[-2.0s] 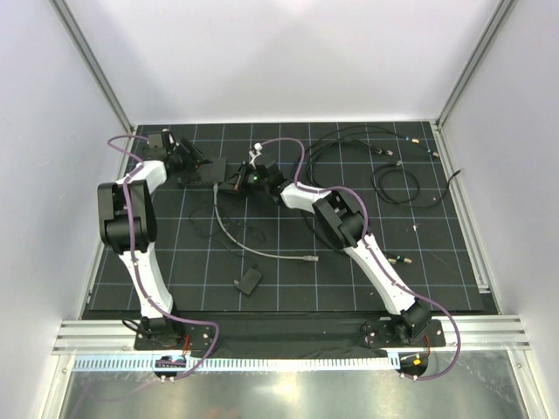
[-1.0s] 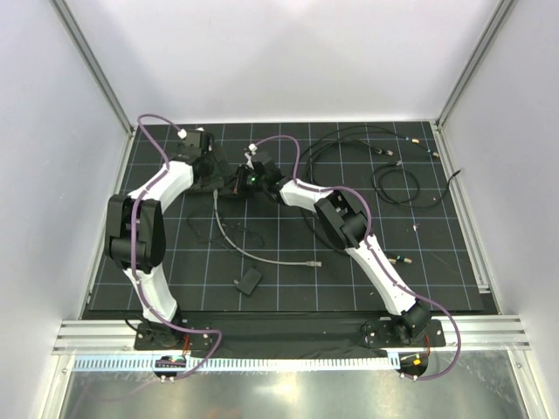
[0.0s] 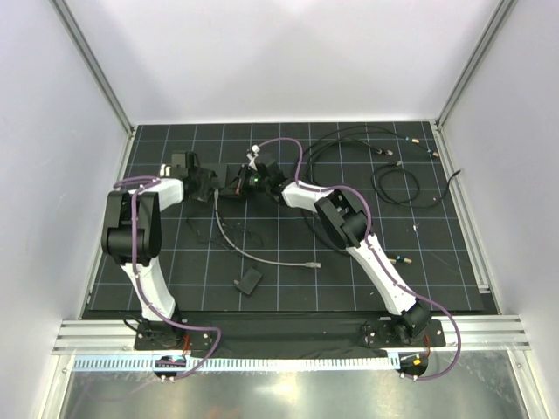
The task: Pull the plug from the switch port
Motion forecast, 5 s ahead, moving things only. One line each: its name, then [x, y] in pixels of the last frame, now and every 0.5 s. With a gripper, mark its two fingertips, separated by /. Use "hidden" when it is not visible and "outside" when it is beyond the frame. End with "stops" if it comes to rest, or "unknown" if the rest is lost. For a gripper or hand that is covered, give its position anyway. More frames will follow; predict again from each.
black network switch: [204, 176] [207, 175] [214, 175] stops
robot's left gripper: [212, 191]/[214, 177] [213, 189]/[213, 180] [217, 189]/[217, 181] [217, 190]/[217, 182] [207, 188]/[207, 179] [185, 170]/[194, 149] [184, 199]/[198, 181] [197, 193]/[209, 180] [204, 190]/[212, 179] [211, 197]/[217, 188] [214, 194]/[218, 187]
robot's right gripper: [223, 196]/[223, 196] [223, 197]/[223, 197] [227, 197]/[227, 197] [228, 203]/[228, 203] [231, 218]/[231, 218] [242, 224]/[242, 224] [246, 236]/[250, 235] [241, 205]/[259, 201] [234, 177]/[250, 176] [227, 176]/[239, 177] [227, 173]/[235, 175]

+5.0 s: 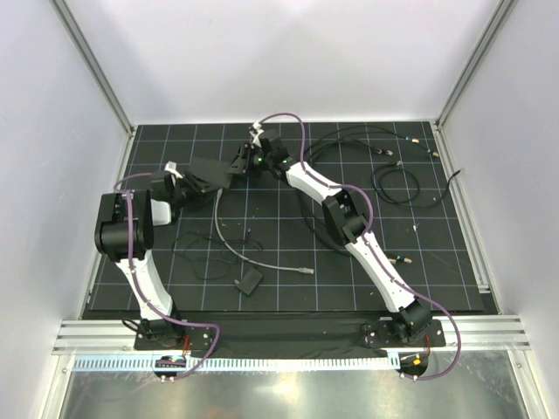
grey ethernet cable: [242, 257] [242, 257] [243, 257] [243, 257] [243, 257] [244, 257] [245, 257] [251, 262] [257, 265] [258, 262] [250, 276]
robot's left gripper: [215, 194]/[218, 187] [218, 191]/[221, 185] [219, 189]/[221, 186] [219, 189]/[221, 186] [219, 191]/[223, 185] [219, 192]/[222, 187] [222, 189]/[223, 187] [223, 190]/[224, 189] [224, 207]/[225, 206] [227, 182]/[228, 181] [231, 184]/[232, 184]
robot's right gripper: [227, 173]/[235, 175] [227, 173]/[234, 175] [227, 173]/[234, 175] [227, 173]/[234, 175] [227, 173]/[235, 175] [227, 173]/[235, 175] [228, 173]/[234, 175] [228, 172]/[232, 173] [225, 170]/[232, 173] [258, 185]/[272, 186] [228, 229]/[237, 226]

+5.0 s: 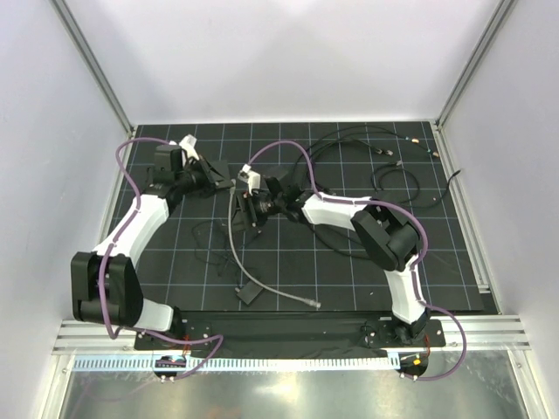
grey ethernet cable: [250, 276] [251, 278] [251, 278] [292, 262] [319, 214] [322, 202] [319, 187] stops
black power adapter with thin cord: [250, 291] [250, 291] [250, 291] [250, 291] [250, 291] [250, 291] [250, 291] [250, 291] [248, 287] [237, 254] [238, 250]
robot's left gripper: [231, 184]/[232, 184] [231, 188]/[232, 187] [232, 186]/[232, 186] [203, 187]/[221, 176] [201, 209]/[218, 198] [203, 217]/[220, 206] [195, 226]/[210, 216] [180, 226]/[195, 215] [184, 230]/[199, 219] [185, 232]/[200, 221] [193, 238]/[209, 226]
robot's right gripper: [228, 230]/[237, 227] [247, 223]/[264, 218] [230, 256]/[239, 250] [270, 215]/[271, 215] [315, 162]/[315, 162] [319, 164]/[341, 168] [249, 233]/[268, 226] [239, 286]/[254, 277] [252, 300]/[273, 287] [241, 260]/[264, 250] [272, 264]/[299, 251]

